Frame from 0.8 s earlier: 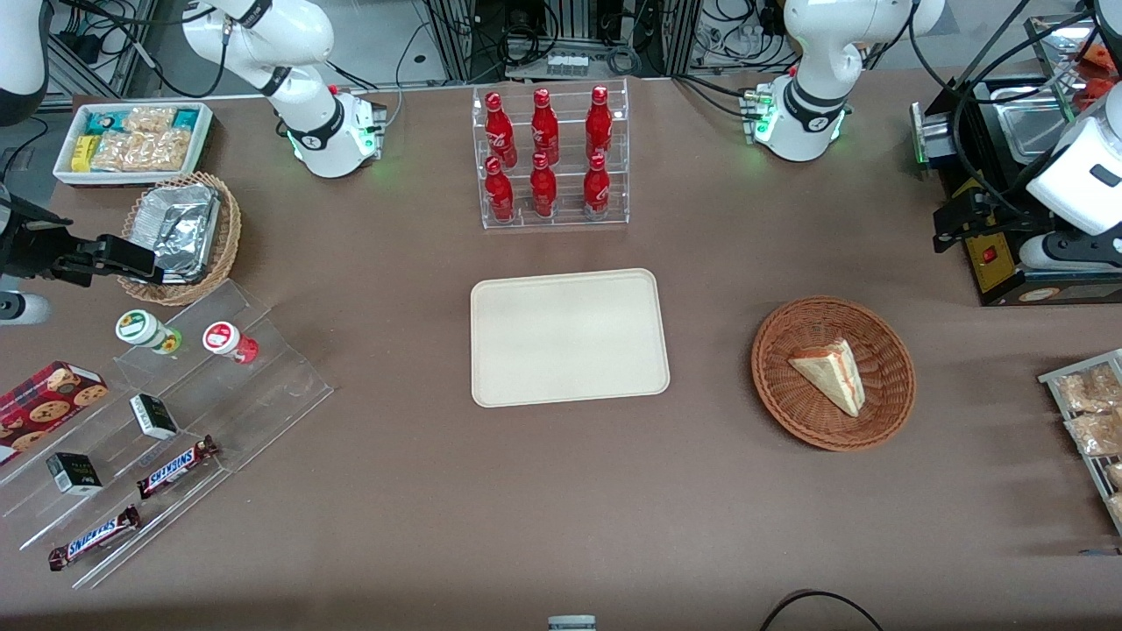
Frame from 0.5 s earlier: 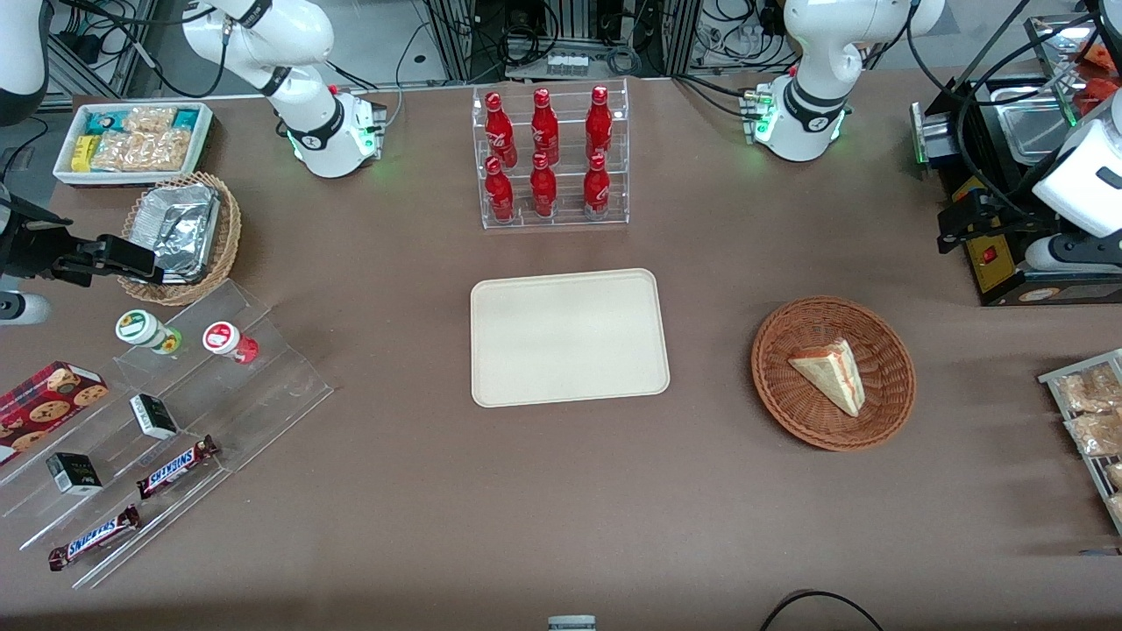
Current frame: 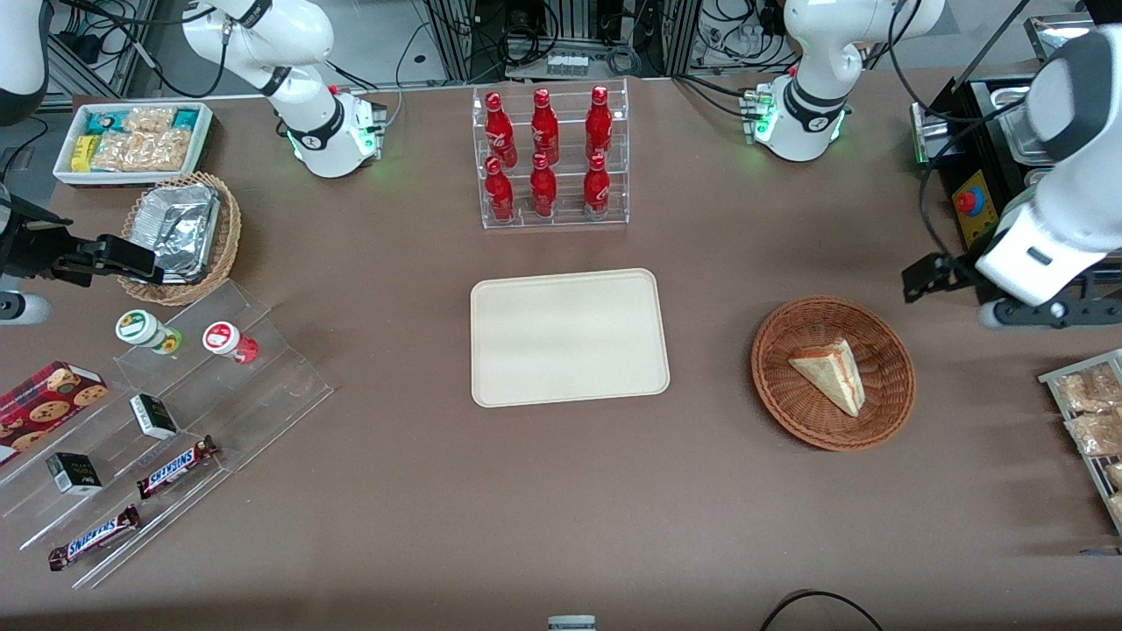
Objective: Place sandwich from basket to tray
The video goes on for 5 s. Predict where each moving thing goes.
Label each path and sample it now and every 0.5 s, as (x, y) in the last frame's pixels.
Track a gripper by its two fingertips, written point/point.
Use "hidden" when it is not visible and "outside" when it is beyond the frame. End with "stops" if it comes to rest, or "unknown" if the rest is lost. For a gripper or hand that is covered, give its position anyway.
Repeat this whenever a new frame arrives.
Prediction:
triangular sandwich: (833, 375) (833, 375) (833, 375) (833, 375) (833, 375) (833, 375) (818, 364) (756, 339) (642, 341) (575, 336) (561, 333)
gripper: (910, 296)/(977, 295) (871, 337)/(921, 317) (846, 356)/(882, 329) (832, 372)/(865, 345) (817, 368)/(850, 342) (822, 366)/(836, 354) (818, 349)/(826, 344) (747, 313)/(756, 310) (626, 315)/(635, 314) (556, 310)/(564, 310) (558, 313)/(565, 312)

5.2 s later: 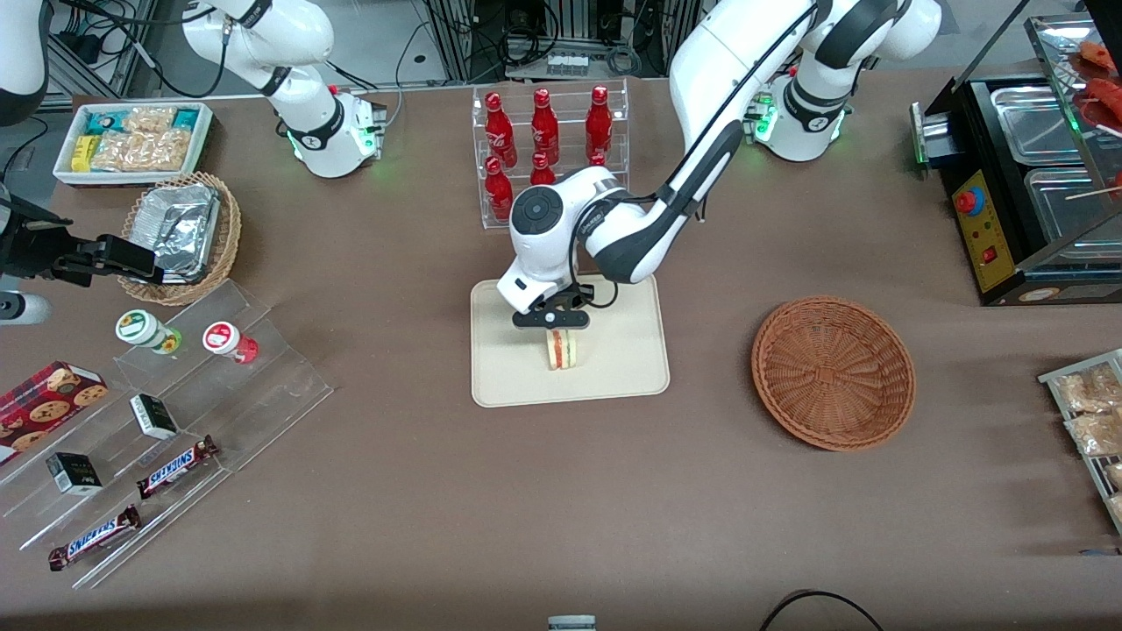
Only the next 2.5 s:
gripper: (558, 312)/(565, 312) (548, 311)/(574, 311) (549, 312)/(598, 308) (624, 318)/(681, 304) (738, 288)/(803, 277) (826, 269)/(896, 262)

